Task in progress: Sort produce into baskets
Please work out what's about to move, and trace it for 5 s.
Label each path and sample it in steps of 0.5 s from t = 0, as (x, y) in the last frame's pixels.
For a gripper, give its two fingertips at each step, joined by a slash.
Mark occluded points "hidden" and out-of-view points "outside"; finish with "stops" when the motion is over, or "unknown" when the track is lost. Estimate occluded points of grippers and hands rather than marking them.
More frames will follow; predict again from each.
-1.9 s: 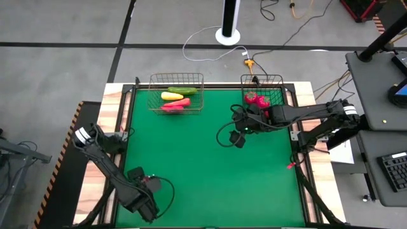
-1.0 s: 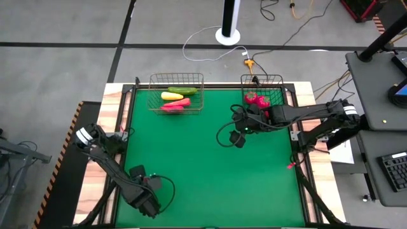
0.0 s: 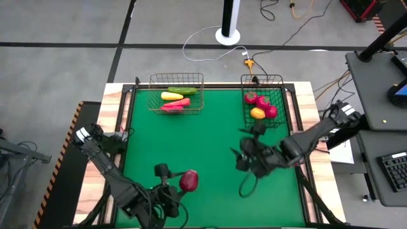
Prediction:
dark red apple: (189, 181) (201, 190) (213, 199) (207, 206) (207, 207) (209, 203) (209, 204) (215, 191) hidden hidden hidden
robot's left gripper: (185, 173)/(188, 188) (211, 178)/(210, 194) (213, 192)/(208, 208) (209, 199)/(201, 214) (208, 199)/(201, 214) (210, 196)/(204, 211) (211, 192)/(206, 208) (208, 182)/(205, 198) (197, 178)/(197, 193) (197, 172)/(199, 186) (197, 170)/(199, 184)
robot's right gripper: (230, 146)/(238, 129) (234, 158)/(241, 140) (229, 189)/(230, 170) (219, 217)/(211, 196) (216, 218)/(207, 198) (214, 215)/(206, 196) (213, 212)/(207, 198) (217, 199)/(213, 184) (235, 127)/(242, 115) (254, 105)/(264, 98) (251, 105)/(261, 99)

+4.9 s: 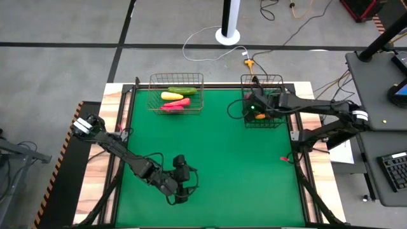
robot's left gripper: (197, 171)/(199, 186) (197, 168)/(200, 183) (197, 169)/(199, 184) (203, 167)/(201, 183) (180, 118)/(181, 132) (163, 119)/(162, 133) (158, 119)/(157, 133) (159, 124)/(159, 137) stops
robot's right gripper: (251, 105)/(261, 99) (252, 106)/(262, 101) (250, 107)/(262, 100) (237, 118)/(246, 106) (247, 121)/(252, 106) (259, 122)/(263, 107) (265, 124)/(268, 109) (262, 129)/(265, 113) stops

